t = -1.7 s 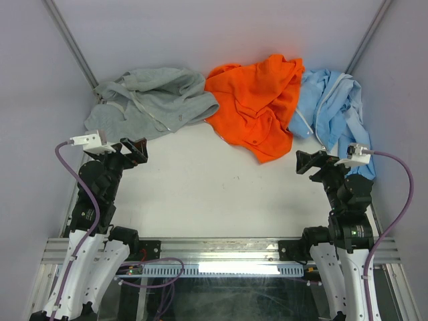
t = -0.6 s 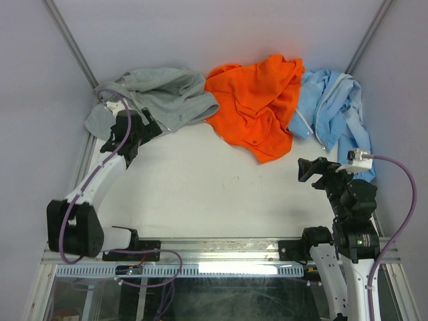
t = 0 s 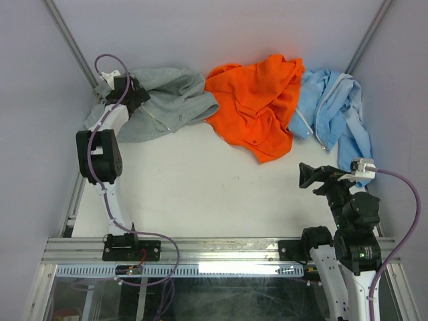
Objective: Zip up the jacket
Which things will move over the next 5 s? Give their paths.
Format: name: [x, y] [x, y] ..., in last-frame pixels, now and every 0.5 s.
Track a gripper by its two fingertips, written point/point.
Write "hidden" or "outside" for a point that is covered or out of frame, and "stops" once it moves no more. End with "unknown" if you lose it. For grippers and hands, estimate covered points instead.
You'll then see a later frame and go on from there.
grey zip jacket: [152, 104] [167, 119] [182, 134] [197, 148] [203, 156] [207, 160] [206, 161] [201, 171] [197, 179] stops
robot's left gripper: [128, 109]/[144, 97] [141, 111]/[142, 111] [137, 97]/[138, 97] [188, 108]/[189, 108] [210, 132]/[224, 129] [182, 109]/[203, 108] [203, 120]/[219, 118] [189, 155]/[204, 151] [193, 155]/[207, 152] [177, 142]/[196, 141] [198, 144]/[216, 144]
robot's right gripper: [302, 163]/[326, 165] [297, 164]/[321, 165] [293, 166]/[316, 165] [277, 165]/[297, 162] [262, 167]/[277, 163] [243, 181]/[259, 176] [238, 194]/[256, 194] [223, 165]/[240, 164] [209, 104]/[226, 102] [233, 145]/[253, 141] [229, 193]/[247, 186]

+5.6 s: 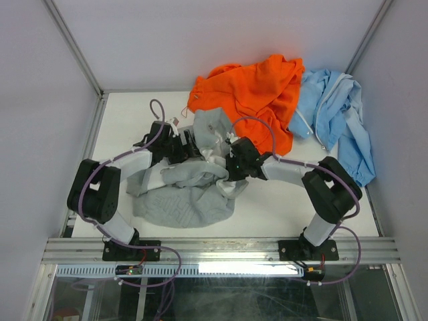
grey zip jacket: [190, 176] [203, 157] stops
robot's left gripper: [187, 160]/[202, 155] [194, 171]/[208, 166] [173, 161]/[190, 155] [145, 159]/[163, 151] [143, 160]/[162, 154] [147, 162]/[165, 156] [154, 173]/[171, 164] [163, 181]/[173, 168] [176, 168]/[179, 163] [172, 165]/[175, 159] [172, 162]/[173, 157]
robot's right gripper: [227, 178]/[228, 178] [242, 121]/[244, 120] [244, 130]/[260, 126] [208, 162]/[224, 156] [203, 163]/[216, 160] [225, 149]/[225, 149] [253, 138]/[253, 138] [248, 147]/[248, 147] [247, 147]/[247, 147] stops

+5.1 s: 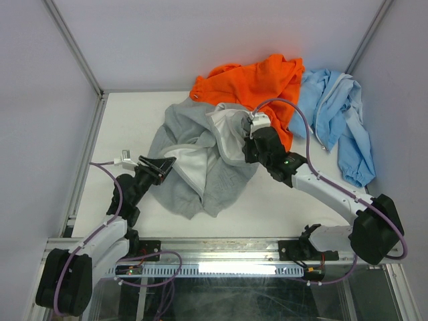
grey zip jacket: [203, 155] [203, 155] [194, 124] [192, 106] [187, 129] [185, 141] [184, 144] stops
robot's left gripper: [172, 162]/[174, 157] [171, 154]/[171, 154] [128, 50]/[129, 50] [147, 57]/[147, 57] [196, 146]/[196, 146] [196, 192]/[200, 193] [200, 170]/[216, 172] [220, 156]/[239, 161] [225, 165]/[227, 166] [216, 175]/[217, 175] [213, 177]/[213, 177]
robot's right gripper: [244, 149]/[244, 149] [243, 144]/[243, 144] [273, 49]/[273, 49] [260, 51]/[260, 51] [219, 153]/[219, 153] [223, 200]/[226, 196] [237, 161]/[248, 156] [260, 129]/[272, 137] [248, 131]/[258, 141] [241, 126]/[246, 132] [240, 121]/[244, 126]

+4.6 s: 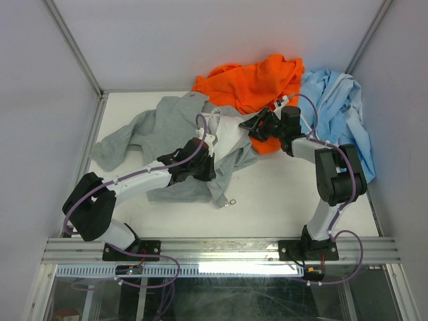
robot's left gripper: [215, 176]/[215, 176] [213, 177]/[213, 177] [217, 168]/[217, 168] [207, 169]/[207, 169] [207, 169]/[208, 169] [207, 169]/[208, 169] [208, 170]/[208, 170] [207, 171]/[207, 171] [200, 178]/[202, 178] [191, 176]/[203, 175] [191, 163]/[205, 160]
robot's right gripper: [240, 125]/[245, 130] [240, 120]/[244, 125] [239, 82]/[239, 82] [240, 115]/[246, 117] [250, 127]/[259, 132] [247, 126]/[257, 134] [244, 126]/[253, 134] [222, 120]/[230, 125] [184, 110]/[194, 111] [195, 122]/[208, 121] [216, 144]/[232, 140]

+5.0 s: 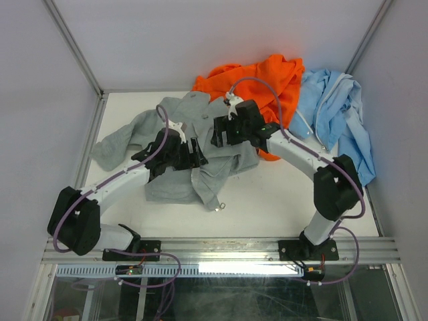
robot's left gripper: [191, 164]/[206, 161] [185, 161]/[198, 156] [190, 165]/[203, 162] [211, 194]/[222, 192] [215, 186]/[222, 184] [219, 185]/[221, 184] [216, 157]/[216, 157] [227, 157]/[227, 157] [221, 162]/[221, 162] [200, 162]/[207, 161] [196, 172]/[202, 172]
robot's right gripper: [213, 141]/[230, 137] [253, 136]/[265, 137] [235, 149]/[252, 147] [231, 185]/[243, 182] [219, 194]/[230, 190] [208, 200]/[220, 195] [221, 176]/[233, 171] [222, 170]/[232, 163] [212, 172]/[215, 169] [205, 166]/[205, 166] [201, 164]/[201, 164]

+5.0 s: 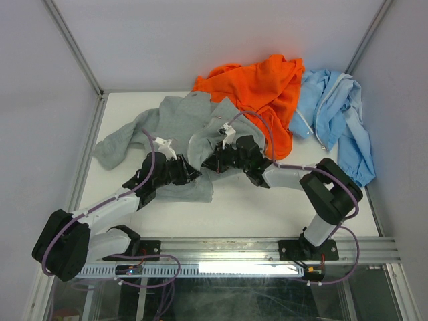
robot's left gripper: [197, 173]/[200, 173] [205, 172]/[205, 172] [211, 176]/[211, 176] [213, 180]/[213, 180] [206, 174]/[212, 177] [202, 178]/[209, 182] [205, 174]/[211, 178] [208, 176]/[210, 177] [209, 179]/[209, 179] [205, 188]/[208, 189] [199, 192]/[209, 191]
robot's right gripper: [201, 164]/[201, 164] [211, 176]/[214, 173] [209, 183]/[212, 177] [208, 187]/[210, 182] [208, 184]/[208, 184] [208, 174]/[208, 174] [208, 173]/[208, 173] [208, 172]/[208, 172] [208, 172]/[208, 172] [217, 164]/[217, 164] [228, 166]/[228, 166]

